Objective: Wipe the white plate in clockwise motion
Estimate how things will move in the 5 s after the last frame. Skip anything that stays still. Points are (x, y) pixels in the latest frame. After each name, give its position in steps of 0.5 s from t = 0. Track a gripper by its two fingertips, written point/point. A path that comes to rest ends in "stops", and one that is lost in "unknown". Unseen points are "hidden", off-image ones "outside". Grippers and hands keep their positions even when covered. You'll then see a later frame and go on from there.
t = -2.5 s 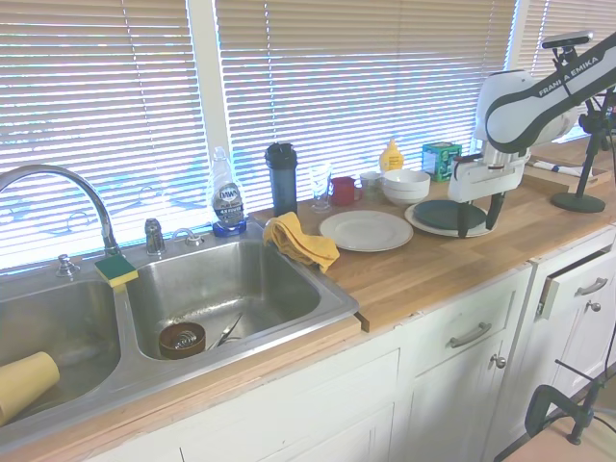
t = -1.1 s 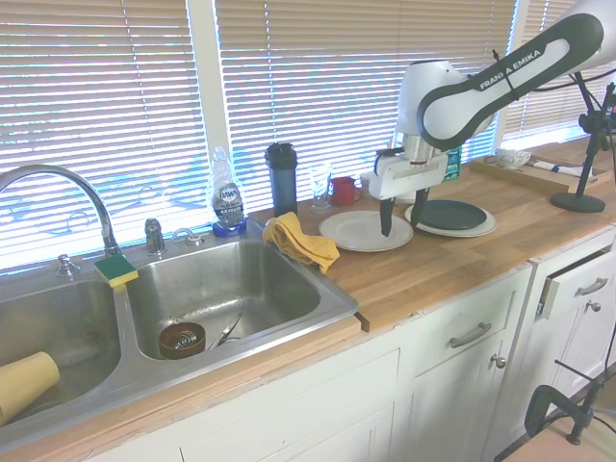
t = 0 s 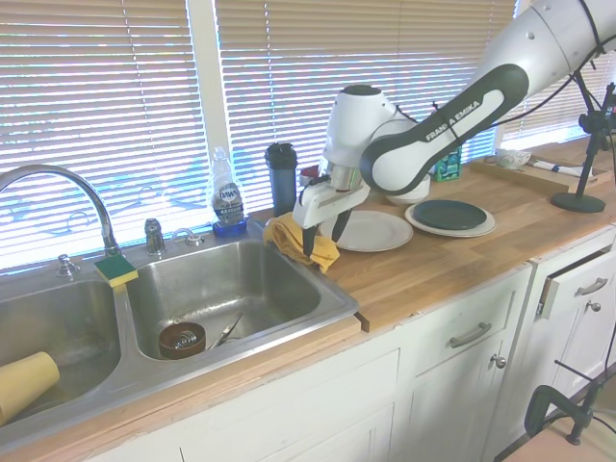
yellow cloth: (301, 243) (301, 243) (301, 243) (305, 243) (310, 244) (310, 246) (307, 241) (307, 212) (331, 174) (368, 179) (381, 203)
gripper: (334, 239)/(310, 252) (323, 245)/(300, 262) (313, 230)/(289, 245) (322, 241)/(295, 252) (328, 246)/(308, 252) (321, 250)/(310, 251) (313, 246)/(310, 247) (312, 209)/(309, 210) (337, 164)/(334, 164) (375, 176)/(372, 176) (392, 209)/(390, 209)

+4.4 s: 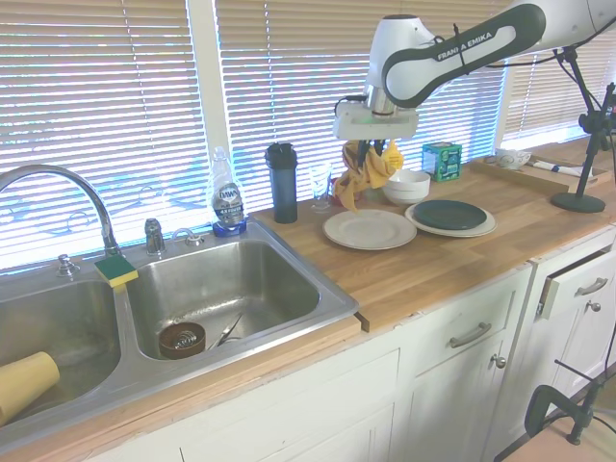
yellow cloth: (363, 173) (383, 199) (374, 218) (364, 222) (362, 218) (368, 216) (377, 217) (375, 224) (366, 224) (364, 219) (376, 218)
gripper: (368, 171)/(365, 171) (392, 202)/(389, 202) (386, 232)/(383, 233) (367, 229)/(364, 229) (368, 221)/(366, 222) (372, 220)/(370, 220) (390, 221)/(387, 221) (387, 229)/(384, 229) (369, 230)/(366, 230) (370, 221)/(367, 221) (383, 220)/(380, 220)

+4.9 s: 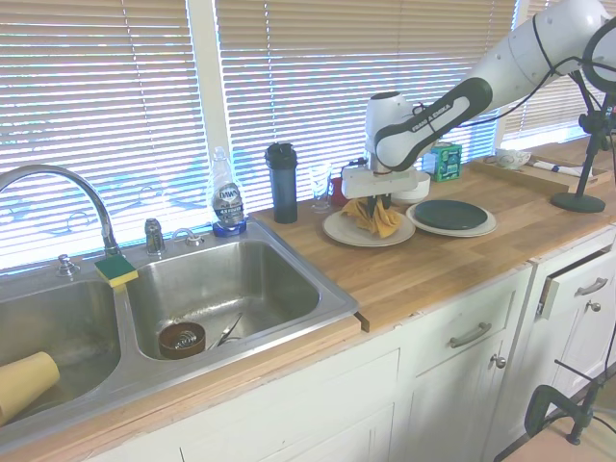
yellow cloth: (372, 218) (389, 219) (377, 225) (364, 225) (365, 217) (380, 216) (389, 219) (380, 218) (367, 219) (363, 245) (363, 267)
gripper: (379, 221)/(377, 221) (396, 223)/(393, 223) (385, 230)/(382, 230) (368, 229)/(366, 230) (370, 221)/(368, 221) (384, 218)/(381, 219) (399, 224)/(396, 225) (386, 223)/(383, 224) (367, 212)/(364, 212) (368, 239)/(364, 240) (372, 269)/(369, 269)

